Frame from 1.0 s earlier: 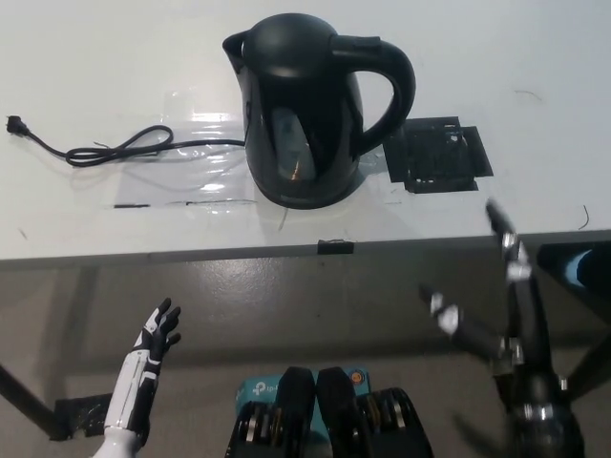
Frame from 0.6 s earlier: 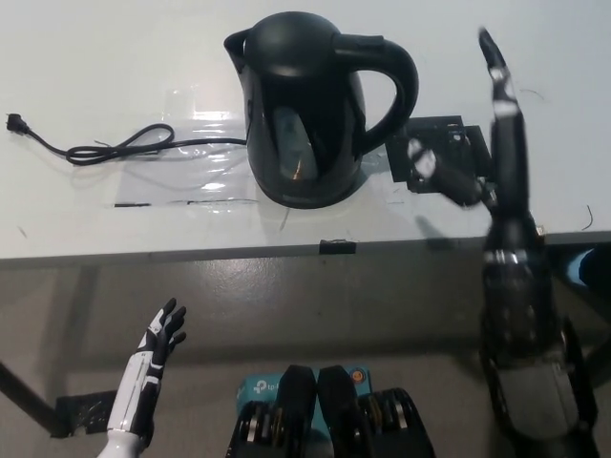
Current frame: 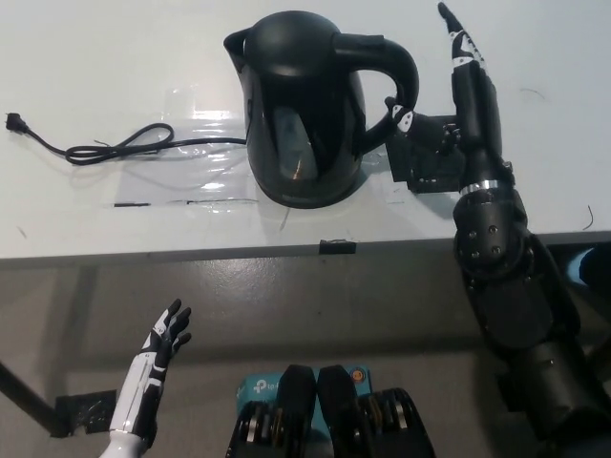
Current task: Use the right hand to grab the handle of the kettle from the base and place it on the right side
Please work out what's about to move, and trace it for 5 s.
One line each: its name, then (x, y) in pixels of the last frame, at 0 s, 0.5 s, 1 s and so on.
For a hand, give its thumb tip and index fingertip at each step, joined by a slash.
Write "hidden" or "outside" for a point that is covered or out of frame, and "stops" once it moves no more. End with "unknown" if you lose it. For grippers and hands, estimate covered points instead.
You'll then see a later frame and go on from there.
black electric kettle: (309, 107) (309, 107) (309, 107) (309, 107) (309, 105) (316, 94) (353, 47) (409, 5) (457, 20) (457, 70) (450, 109)
right robot hand: (388, 99)/(441, 4) (390, 100)/(439, 8) (381, 83)/(433, 0) (370, 84)/(405, 0) (376, 67)/(389, 0) (379, 61)/(384, 4) (430, 27)/(445, 6) (499, 0)/(524, 0) (547, 6)/(564, 0) (534, 41)/(546, 15) (520, 81)/(533, 35)

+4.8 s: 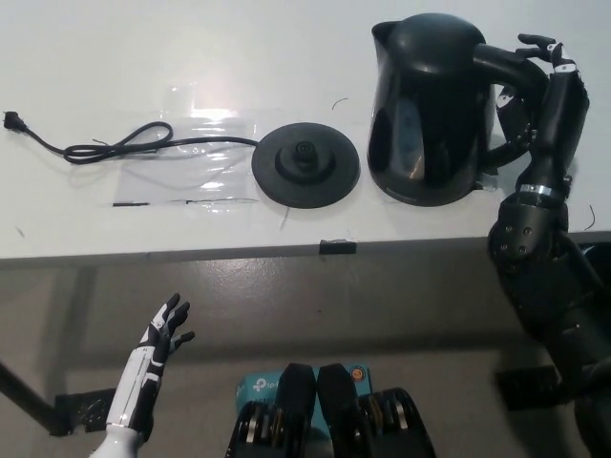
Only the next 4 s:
black electric kettle: (440, 109) (464, 109) (491, 106) (483, 104) (472, 103) (465, 108) stops
left robot hand: (194, 334)/(178, 295) (192, 343)/(176, 302) (192, 344)/(177, 305) (194, 347)/(180, 307) (193, 346)/(181, 308) (193, 344)/(180, 305) (193, 341)/(177, 301) (190, 333)/(177, 297) (186, 330)/(177, 295)
right robot hand: (510, 80)/(519, 37) (535, 81)/(553, 32) (557, 80)/(579, 56) (544, 81)/(596, 13) (530, 125)/(567, 61) (506, 186)/(552, 89) (509, 254)/(537, 158) (462, 324)/(507, 225) (429, 348)/(487, 258)

